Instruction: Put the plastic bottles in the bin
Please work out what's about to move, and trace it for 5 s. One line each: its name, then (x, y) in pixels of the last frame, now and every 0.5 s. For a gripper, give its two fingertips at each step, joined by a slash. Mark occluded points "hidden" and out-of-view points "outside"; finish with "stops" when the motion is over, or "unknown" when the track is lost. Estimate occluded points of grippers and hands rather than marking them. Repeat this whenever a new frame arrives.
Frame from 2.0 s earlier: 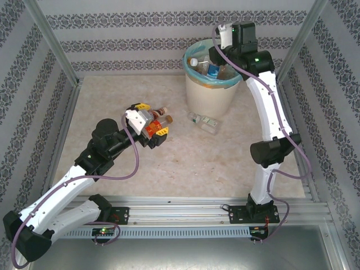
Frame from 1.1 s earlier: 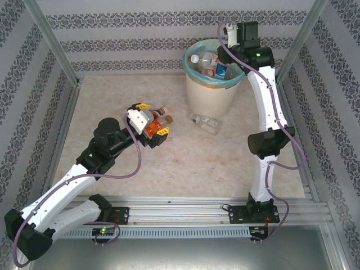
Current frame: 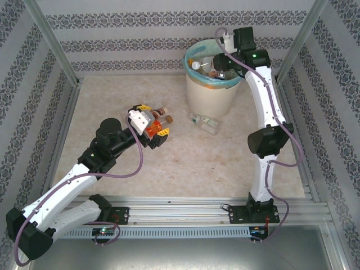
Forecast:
juice bottle with orange label: (157, 127) (157, 127) (157, 127) (157, 127) (157, 127) (157, 127) (157, 127) (157, 127) (158, 126) (154, 115) (154, 110)
robot's left gripper: (151, 109)/(168, 128) (152, 110)/(168, 128) (152, 111)/(168, 129) (151, 111)/(168, 129) (148, 108)/(165, 124) (147, 113)/(161, 120) (151, 122)/(162, 128) (150, 126)/(161, 131) (150, 130)/(159, 135) (147, 121)/(156, 126) (150, 113)/(157, 123)
robot's right gripper: (217, 63)/(226, 62) (222, 58)/(224, 58) (228, 62)/(229, 62) (230, 60)/(232, 60) (221, 63)/(226, 62) (212, 87)/(219, 85) (222, 88)/(232, 85) (222, 88)/(232, 86) (221, 89)/(231, 86) (221, 88)/(231, 85) (181, 99)/(187, 91)

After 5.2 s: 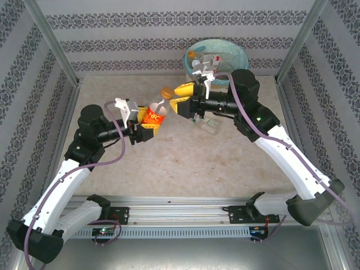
juice bottle with orange label: (156, 113) (157, 114) (157, 115) (180, 100) (218, 75) (227, 70) (227, 70) (230, 70) (231, 69) stops
robot's left gripper: (154, 114)/(159, 125) (156, 116)/(160, 128) (157, 115)/(161, 127) (148, 106)/(160, 126) (140, 101)/(156, 119) (139, 101)/(156, 118) (140, 103)/(156, 120) (140, 104)/(156, 120) (140, 105)/(156, 121) stops
robot's right gripper: (171, 103)/(175, 93) (161, 102)/(163, 96) (160, 100)/(162, 93) (175, 74)/(181, 69) (219, 45)/(229, 43) (227, 57)/(235, 57) (225, 57)/(233, 56) (229, 54)/(237, 54) (224, 54)/(238, 52) (232, 54)/(242, 53) (227, 48)/(245, 45)

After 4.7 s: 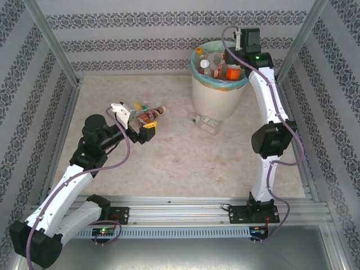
brown Nescafe bottle: (151, 115) (151, 115) (151, 115) (151, 115) (151, 115) (151, 115) (153, 115) (155, 114) (155, 112) (149, 104) (151, 109)
robot's left gripper: (140, 107)/(156, 123) (140, 107)/(156, 122) (141, 109)/(157, 123) (137, 106)/(155, 117) (132, 108)/(148, 111) (140, 113)/(150, 115) (143, 118)/(153, 121) (145, 120)/(156, 124) (146, 121)/(155, 124) (142, 106)/(150, 112) (150, 116)/(155, 126)
robot's right gripper: (231, 54)/(245, 53) (227, 42)/(240, 40) (238, 46)/(241, 46) (236, 46)/(248, 45) (228, 48)/(244, 46) (225, 79)/(240, 76) (226, 81)/(242, 79) (226, 82)/(241, 79) (224, 82)/(239, 80) (199, 82)/(211, 76) (160, 101)/(166, 90)

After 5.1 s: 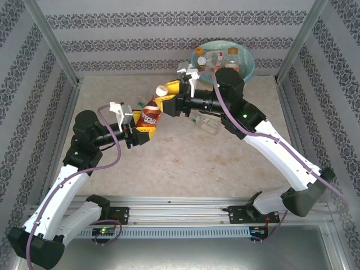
brown Nescafe bottle: (151, 111) (151, 111) (206, 77) (237, 58) (240, 67) (240, 70) (241, 71) (242, 71) (243, 70) (242, 70) (241, 68)
robot's left gripper: (152, 117)/(156, 128) (151, 116)/(157, 131) (135, 105)/(150, 124) (130, 102)/(148, 120) (129, 102)/(147, 120) (129, 103)/(148, 120) (130, 104)/(148, 120) stops
robot's right gripper: (156, 101)/(161, 91) (152, 100)/(155, 94) (205, 60)/(213, 57) (235, 46)/(244, 44) (239, 58)/(247, 57) (240, 61)/(248, 60) (238, 59)/(252, 58) (245, 51)/(253, 51) (250, 57)/(255, 57) (256, 56)/(260, 57) (250, 58)/(254, 58)

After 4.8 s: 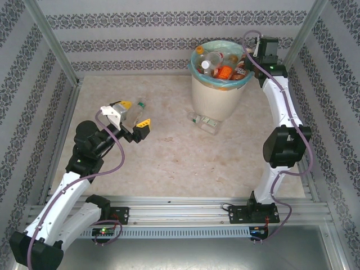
clear bottle with green neck band: (136, 113) (136, 113) (136, 113) (136, 113) (136, 113) (134, 111) (131, 109) (136, 107) (141, 106) (145, 105) (147, 107)
robot's left gripper: (132, 104)/(150, 119) (129, 102)/(148, 115) (124, 101)/(143, 105) (128, 109)/(143, 110) (127, 114)/(141, 117) (127, 117)/(139, 120) (126, 116)/(136, 118) (129, 99)/(138, 106) (142, 111)/(145, 123) (145, 117)/(145, 130) (148, 119)/(147, 132)
robot's right gripper: (251, 59)/(254, 59) (248, 54)/(257, 55) (251, 50)/(262, 51) (219, 81)/(231, 78) (227, 86)/(240, 83) (224, 87)/(236, 83) (219, 89)/(231, 85) (208, 82)/(219, 76) (166, 97)/(171, 86) (146, 94)/(148, 85) (144, 95)/(146, 86)

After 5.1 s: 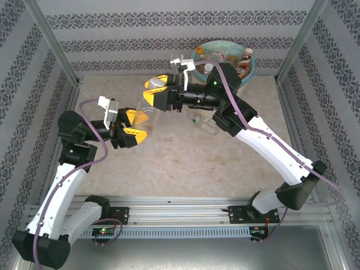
clear bottle with green neck band: (148, 108) (176, 96) (204, 85) (231, 74) (231, 73) (231, 73) (234, 75) stops
robot's left gripper: (148, 119)/(147, 133) (136, 105)/(145, 129) (124, 99)/(141, 118) (125, 100)/(142, 118) (126, 100)/(143, 118) (127, 101)/(143, 118) (127, 102)/(143, 118) (128, 102)/(144, 118) (130, 102)/(145, 117) (130, 104)/(146, 115) (129, 110)/(145, 115)
robot's right gripper: (144, 94)/(146, 87) (168, 72)/(175, 65) (225, 39)/(235, 37) (222, 59)/(231, 55) (220, 67)/(229, 63) (217, 58)/(230, 54) (226, 62)/(226, 62) (232, 57)/(233, 57) (226, 56)/(234, 54) (215, 70)/(224, 67) (202, 131)/(211, 125)

